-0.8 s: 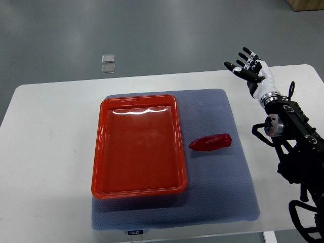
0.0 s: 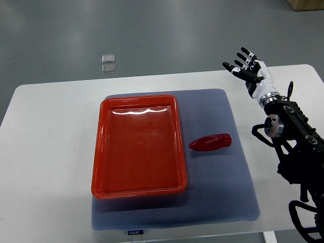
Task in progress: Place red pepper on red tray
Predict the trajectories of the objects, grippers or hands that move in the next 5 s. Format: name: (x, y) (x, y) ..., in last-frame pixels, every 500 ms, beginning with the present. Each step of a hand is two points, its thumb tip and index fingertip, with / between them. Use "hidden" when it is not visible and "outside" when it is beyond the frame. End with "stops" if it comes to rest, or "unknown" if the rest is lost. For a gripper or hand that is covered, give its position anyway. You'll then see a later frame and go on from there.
red pepper: (211, 142) (211, 142) (211, 142) (211, 142) (211, 142) (211, 142) (211, 142) (211, 142) (212, 143) (215, 144) (209, 127)
five-fingered robot hand: (224, 64)/(242, 49) (222, 63)/(240, 46) (228, 58)/(247, 39) (225, 56)/(244, 33) (224, 95)/(212, 62) (229, 130)/(203, 102) (227, 147)/(198, 123) (226, 149)/(202, 132) (227, 150)/(207, 135) (227, 147)/(211, 136) (220, 129)/(206, 119)

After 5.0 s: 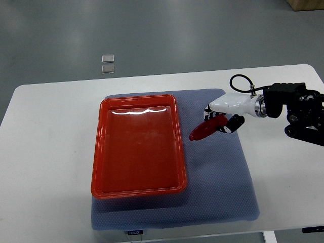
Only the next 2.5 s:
red pepper: (209, 127) (153, 116) (144, 123) (136, 130) (129, 135) (129, 135)
five-fingered robot hand: (220, 129)/(206, 119) (164, 119)/(150, 108) (165, 105)/(154, 87) (166, 91)/(159, 67) (174, 78)/(171, 50) (207, 68)/(217, 51)

